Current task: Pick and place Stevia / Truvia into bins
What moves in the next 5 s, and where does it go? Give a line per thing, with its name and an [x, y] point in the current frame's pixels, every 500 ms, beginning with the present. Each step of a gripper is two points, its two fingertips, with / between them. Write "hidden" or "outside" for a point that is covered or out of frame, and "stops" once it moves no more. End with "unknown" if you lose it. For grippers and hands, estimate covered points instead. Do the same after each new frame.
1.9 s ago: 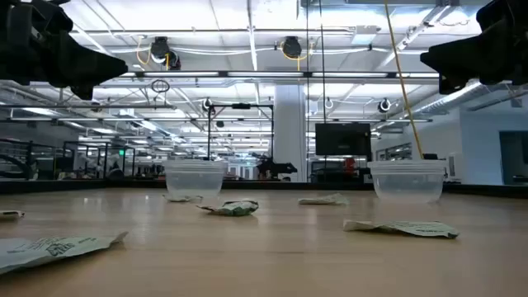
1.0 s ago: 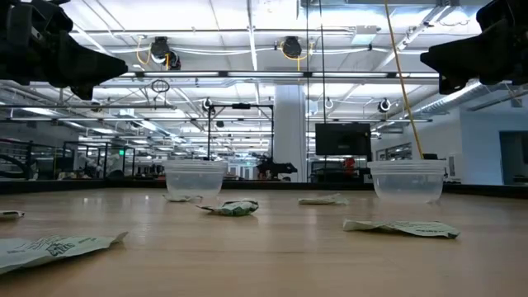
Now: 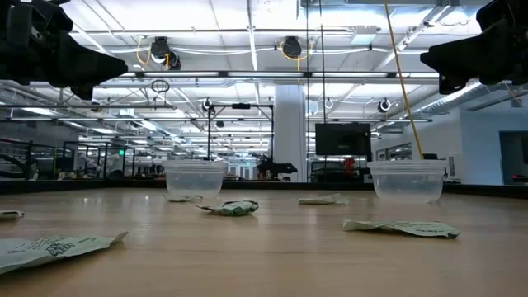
robot's left gripper: [127, 69]/[125, 66] [127, 69]/[125, 66] [127, 69]/[125, 66] [127, 69]/[125, 66] [127, 69]/[125, 66] [127, 69]/[125, 66] [128, 65]/[125, 62] [130, 58]/[129, 52] [129, 36]/[127, 30] [2, 133]/outside outside
robot's right gripper: [433, 62]/[427, 67] [433, 62]/[427, 67] [433, 62]/[427, 67] [433, 62]/[427, 67] [433, 62]/[427, 67] [431, 43]/[425, 49] [431, 39]/[425, 45] [430, 43]/[424, 49] [427, 29]/[422, 34] [425, 35]/[420, 40] [424, 41]/[419, 45]

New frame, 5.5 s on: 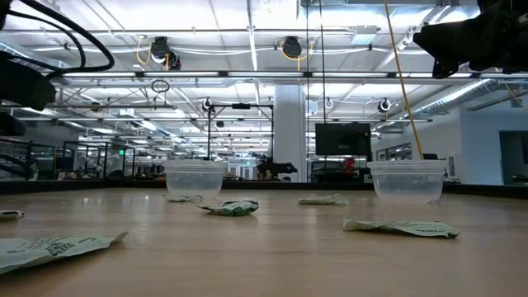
robot's left gripper: outside outside outside outside [186, 79]/[186, 79] [199, 147]/[199, 147] [188, 177]/[188, 177] [190, 175]/[191, 177] [203, 144]/[205, 145] [216, 62]/[218, 60] [209, 36]/[211, 33]
robot's right gripper: [423, 46]/[418, 50] [424, 46]/[418, 50] [424, 45]/[418, 49] [423, 42]/[418, 46] [423, 40]/[418, 45] [422, 54]/[416, 58] [421, 57]/[416, 61] [421, 56]/[416, 60] [417, 58]/[412, 62] [405, 47]/[401, 51] [387, 70]/[382, 73]

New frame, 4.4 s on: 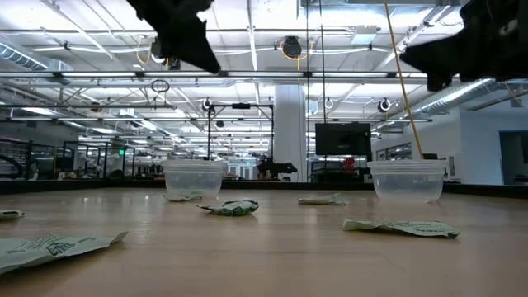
pale green Stevia packet: hidden hidden hidden hidden hidden hidden hidden [516, 195] [404, 138] [402, 159] [415, 174]
robot's left gripper: [218, 71]/[220, 69] [209, 37]/[211, 34] [210, 40]/[212, 37] stops
robot's right gripper: [409, 52]/[405, 56] [389, 74]/[384, 77] [430, 85]/[422, 91] outside outside outside outside [496, 144]/[496, 144] [395, 101]/[395, 101] [415, 136]/[415, 136] [424, 147]/[424, 147]

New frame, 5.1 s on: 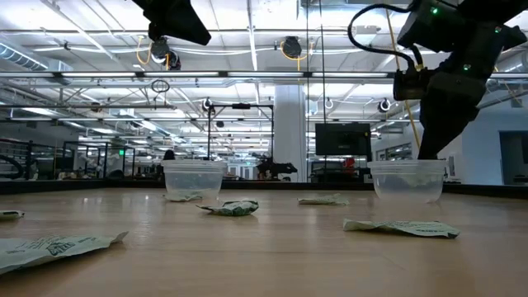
pale green Stevia packet: [417, 176] [416, 183] [414, 191] stops
robot's left gripper: [208, 43]/[210, 40] [208, 43]/[210, 40] [208, 43]/[211, 39] [192, 67]/[193, 63] [161, 142]/[165, 139] [163, 177]/[171, 175] [161, 200]/[169, 199] [151, 196]/[159, 196] [159, 188]/[167, 187] [163, 187]/[171, 187] [168, 199]/[176, 199]
robot's right gripper: [424, 150]/[424, 150] [420, 157]/[420, 158] [396, 139]/[396, 141] [376, 120]/[375, 123] [353, 99]/[353, 103] stops

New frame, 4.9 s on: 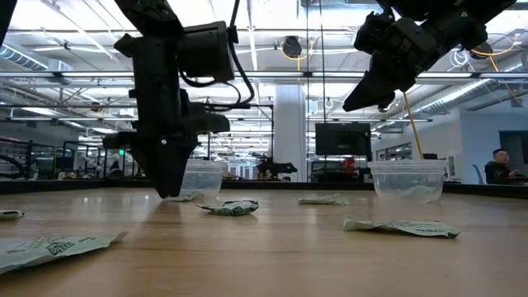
white and green sweetener packet: [184, 197] [200, 179] [220, 146] [209, 150] [192, 174] [194, 180] [196, 186] stops
robot's left gripper: [166, 196]/[174, 196] [173, 199]/[173, 198] [219, 135]/[219, 135] [186, 146]/[186, 146] [191, 167]/[192, 167] [203, 163]/[206, 162] [211, 118]/[211, 118] [220, 79]/[221, 78] stops
robot's right gripper: [353, 99]/[353, 103] [353, 99]/[353, 103] [353, 99]/[352, 103] [353, 99]/[353, 103] [353, 99]/[352, 103] [335, 104]/[332, 106] [342, 144]/[339, 145] [341, 150]/[338, 151] [344, 182]/[342, 181] [345, 181]/[343, 181] [354, 185]/[352, 185]

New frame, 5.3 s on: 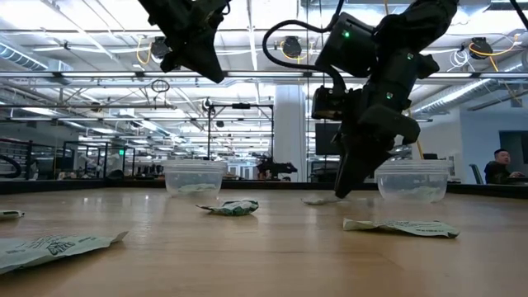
pale green Stevia packet: [326, 200] [351, 173] [397, 134] [414, 159] [408, 179] [410, 183] [412, 186] stops
robot's left gripper: [221, 81]/[222, 80] [221, 81]/[222, 80] [221, 81]/[222, 80] [220, 82]/[222, 80] [220, 82]/[222, 80] [220, 82]/[222, 80] [220, 82]/[222, 80] [196, 69]/[196, 65] [45, 151]/[44, 148] outside [2, 221]/outside
robot's right gripper: [349, 183]/[349, 183] [343, 141]/[343, 141] [417, 114]/[417, 114] [425, 140]/[425, 140] [415, 149]/[415, 149] [410, 155]/[410, 155] [398, 150]/[397, 150] [376, 112]/[377, 114] [359, 99]/[359, 101] [358, 97]/[357, 99] [354, 94]/[353, 96]

